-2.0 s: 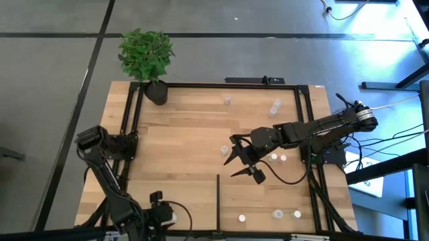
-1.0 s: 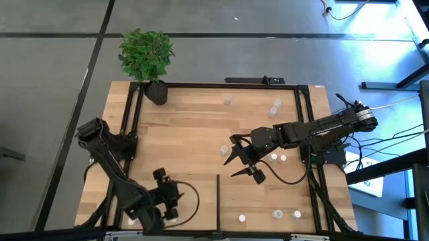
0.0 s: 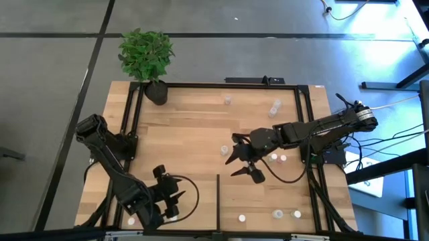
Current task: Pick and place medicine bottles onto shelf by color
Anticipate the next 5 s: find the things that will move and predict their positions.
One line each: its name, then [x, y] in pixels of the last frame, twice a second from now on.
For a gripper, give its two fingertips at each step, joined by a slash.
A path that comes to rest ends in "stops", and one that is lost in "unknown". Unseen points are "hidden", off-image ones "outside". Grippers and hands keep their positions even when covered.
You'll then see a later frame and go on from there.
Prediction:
robot's left gripper: [182, 181]/[185, 190] [182, 175]/[186, 185] [180, 151]/[184, 161] [195, 136]/[196, 146] [209, 133]/[209, 142] [213, 140]/[212, 148] [221, 145]/[219, 153] [221, 142]/[220, 151] [221, 143]/[220, 152] [221, 141]/[220, 152] [225, 145]/[224, 156]
robot's right gripper: [231, 175]/[226, 164] [230, 150]/[230, 140] [230, 145]/[230, 135] [238, 136]/[239, 126] [246, 128]/[247, 118] [244, 126]/[245, 116] stops

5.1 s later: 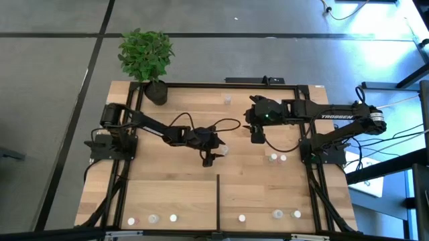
translucent medicine bottle: [224, 151] [224, 151] [224, 151] [224, 151] [224, 150] [224, 150] [224, 149] [219, 148] [205, 160] [199, 170] [195, 179]
robot's left gripper: [225, 145]/[224, 156] [223, 143]/[223, 153] [224, 143]/[224, 154] [225, 145]/[225, 155] [226, 144]/[226, 155] [226, 144]/[226, 153] [226, 146]/[226, 151] [223, 145]/[223, 150] [209, 155]/[210, 161] [197, 178]/[198, 184] [195, 180]/[196, 186]
robot's right gripper: [243, 126]/[244, 115] [243, 126]/[244, 115] [243, 126]/[243, 115] [243, 126]/[243, 115] [242, 126]/[243, 115] [242, 125]/[243, 115] [242, 126]/[243, 115] [242, 126]/[243, 115] [242, 125]/[243, 115] [242, 125]/[243, 115] [243, 143]/[240, 132]

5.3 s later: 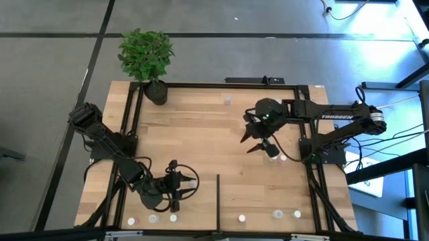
translucent medicine bottle: [192, 184] [195, 194] [197, 208] [198, 205] [199, 202] [198, 208] [198, 212] stops
robot's left gripper: [195, 182]/[196, 188] [200, 191]/[200, 198] [199, 206]/[197, 213] [196, 203]/[195, 210] [201, 198]/[201, 205] [200, 206]/[200, 212] [201, 210]/[201, 217] [200, 212]/[199, 219] stops

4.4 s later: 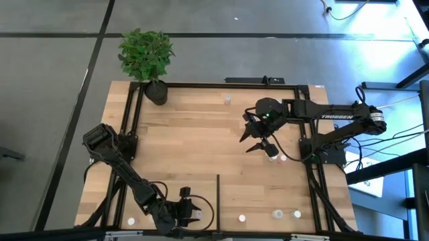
robot's left gripper: [200, 211]/[199, 219] [200, 211]/[199, 220] [200, 212]/[199, 220] [200, 212]/[199, 220] [200, 210]/[199, 219] [200, 208]/[199, 221] [200, 211]/[198, 224] [192, 192]/[191, 205] [187, 156]/[189, 168] [186, 143]/[190, 153] [190, 138]/[194, 148]

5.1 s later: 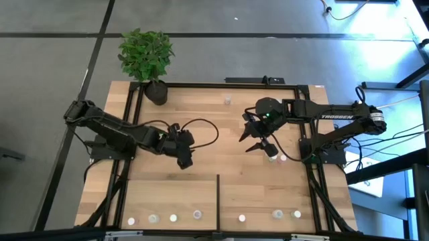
robot's left gripper: [191, 140]/[194, 150] [191, 144]/[194, 154] [191, 144]/[194, 154] [191, 144]/[194, 154] [191, 144]/[194, 155] [191, 144]/[193, 154] [191, 144]/[194, 155] [191, 144]/[194, 154] [190, 145]/[193, 155] [190, 147]/[193, 157] [190, 150]/[192, 161]
robot's right gripper: [245, 152]/[239, 142] [243, 151]/[239, 142] [247, 141]/[248, 132] [266, 151]/[269, 141] [270, 157]/[271, 147] [273, 161]/[275, 152] [271, 162]/[273, 153] [270, 163]/[274, 154] [268, 160]/[270, 156] [252, 147]/[254, 144] [226, 137]/[227, 133]

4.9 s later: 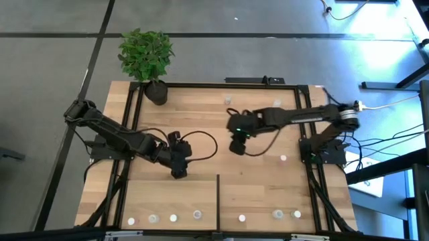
robot's left gripper: [190, 149]/[192, 160] [187, 158]/[188, 169] stops
robot's right gripper: [231, 137]/[233, 133] [214, 145]/[214, 140] [215, 149]/[215, 144] [212, 148]/[212, 143] [212, 148]/[212, 143] [211, 148]/[211, 143] [211, 148]/[211, 143] [211, 149]/[211, 143] [212, 150]/[212, 142] [214, 147]/[214, 139] [226, 132]/[227, 122]

